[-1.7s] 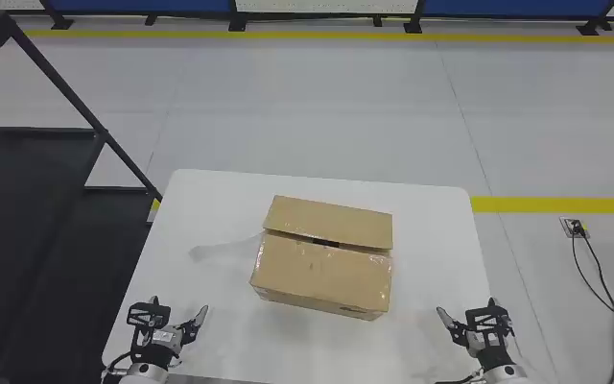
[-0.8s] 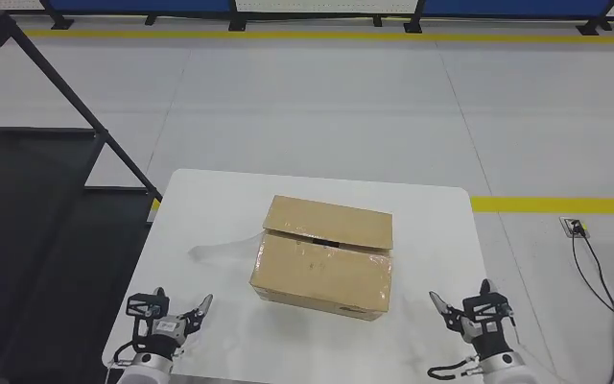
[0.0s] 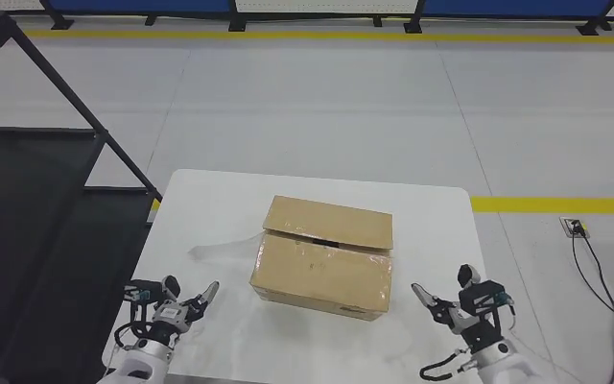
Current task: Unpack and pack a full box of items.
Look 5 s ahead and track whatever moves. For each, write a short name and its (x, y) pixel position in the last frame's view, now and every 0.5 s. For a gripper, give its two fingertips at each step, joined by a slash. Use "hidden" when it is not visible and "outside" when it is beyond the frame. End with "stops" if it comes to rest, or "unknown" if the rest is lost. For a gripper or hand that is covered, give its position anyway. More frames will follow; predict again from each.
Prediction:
robot's left gripper: (168, 279)/(219, 284) (187, 271)/(230, 272) (210, 266)/(254, 268) (220, 268)/(264, 273) (215, 272)/(259, 277) (216, 268)/(260, 273) (226, 271)/(266, 289) (228, 288)/(270, 312) stops
robot's right gripper: (410, 287)/(466, 266) (395, 288)/(426, 260) (397, 274)/(416, 252) (392, 277)/(399, 256) (386, 259)/(394, 249) (408, 284)/(392, 262) (383, 352)/(371, 305) (412, 298)/(382, 280) (383, 272)/(369, 275) (374, 222)/(369, 237) (374, 171)/(380, 188)

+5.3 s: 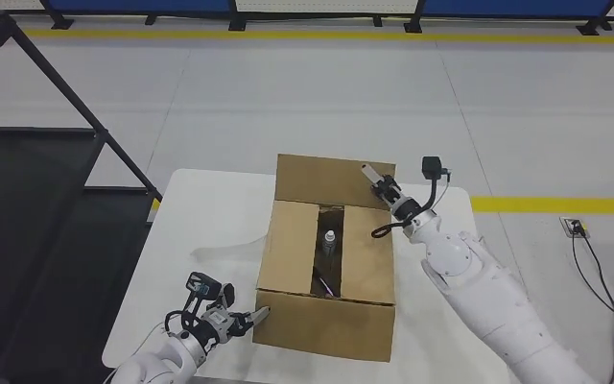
robot's left gripper: (228, 287)/(270, 310) (228, 287)/(270, 310) (201, 272)/(240, 278) (205, 269)/(249, 270) (204, 267)/(247, 270) (210, 269)/(255, 286) (227, 264)/(275, 286) (208, 254)/(256, 265) (174, 267)/(219, 266) (173, 274)/(218, 269) (170, 272)/(213, 265)
robot's right gripper: (363, 166)/(380, 181) (355, 171)/(378, 185) (335, 200)/(345, 208) (306, 253)/(326, 257) (294, 243)/(317, 256) (293, 228)/(301, 249) (277, 222)/(278, 238) (277, 230)/(271, 239) (347, 220)/(323, 220) (381, 228)/(347, 222) (391, 231)/(355, 224)

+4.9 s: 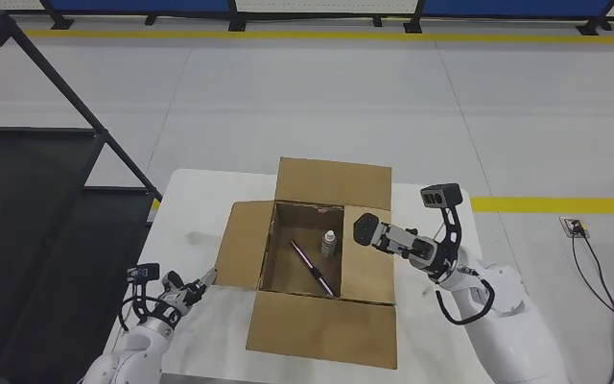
robot's left gripper: (173, 277)/(217, 270) (152, 247)/(194, 247) (230, 235)/(264, 259) (300, 244)/(336, 249) (304, 247)/(341, 253) (331, 263)/(365, 263) (359, 259)/(389, 262) (394, 256)/(433, 269) (410, 266)/(457, 278) (417, 266)/(465, 278) (403, 215)/(449, 230)
robot's right gripper: (391, 231)/(355, 224) (398, 230)/(361, 226) (463, 236)/(413, 226) (546, 248)/(482, 238) (551, 248)/(487, 240) (570, 246)/(503, 238) (581, 249)/(512, 241) (612, 253)/(535, 242) outside/(568, 255) outside/(577, 251) outside/(572, 216)

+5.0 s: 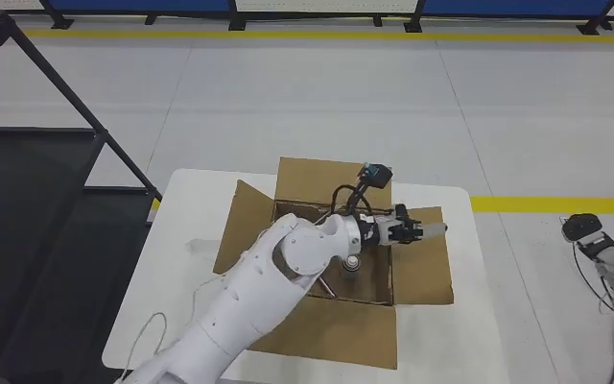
small white bottle: hidden (329, 244) (329, 244) (329, 244) (329, 244) (328, 244) (321, 240) (366, 213) (403, 223) (436, 243) (462, 259)
robot's left gripper: (403, 215)/(449, 230) (264, 232)/(296, 249) (221, 249)/(241, 255) (193, 243)/(181, 235) (185, 249)/(164, 242) stops
robot's right gripper: outside/(572, 216) (466, 230)/(451, 201) (421, 240)/(428, 205) (328, 277)/(357, 228) (309, 256)/(344, 220) (314, 250)/(336, 231) (313, 235)/(320, 229) (345, 214)/(353, 208) (468, 204)/(478, 204) (464, 237)/(474, 238) (459, 255)/(469, 255)

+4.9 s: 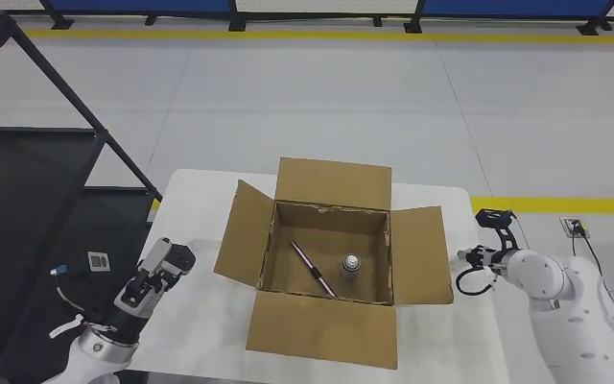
purple and white spray can: (350, 266) (350, 266) (350, 266) (350, 266) (350, 266) (367, 254) (395, 235) (441, 240) (480, 274) (472, 288) (467, 289)
robot's right gripper: (461, 253)/(471, 254) (446, 254)/(478, 257) (454, 210)/(510, 210) (337, 280)/(371, 234) (328, 277)/(363, 240) (343, 271)/(358, 257) (350, 246)/(360, 238) (459, 233)/(475, 230) (477, 282)/(490, 284) (472, 286)/(486, 288) (457, 285)/(487, 288)

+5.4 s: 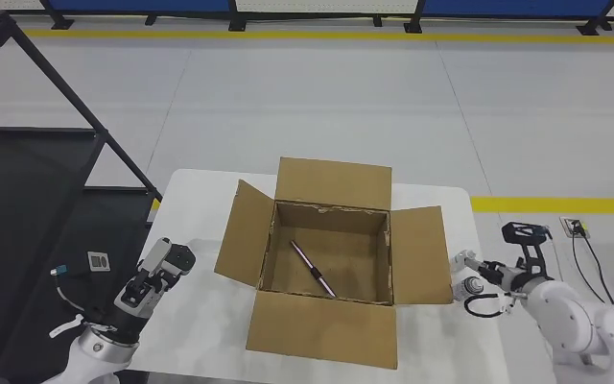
metallic pink rod: (313, 269) (313, 269) (313, 269) (313, 269) (313, 269) (314, 269) (317, 269) (318, 259) (337, 256) (415, 276) (490, 296)
robot's left gripper: (185, 249)/(164, 242) (171, 251)/(141, 244) (148, 258)/(105, 252) stops
robot's right gripper: (463, 259)/(522, 266) (357, 264)/(406, 222) (282, 275)/(320, 236) (296, 277)/(335, 249) (303, 267)/(323, 253) (304, 273)/(323, 261) (314, 271)/(315, 270) (310, 254)/(311, 254) (323, 251)/(324, 250) (428, 236)/(429, 235) (480, 304)/(481, 304)

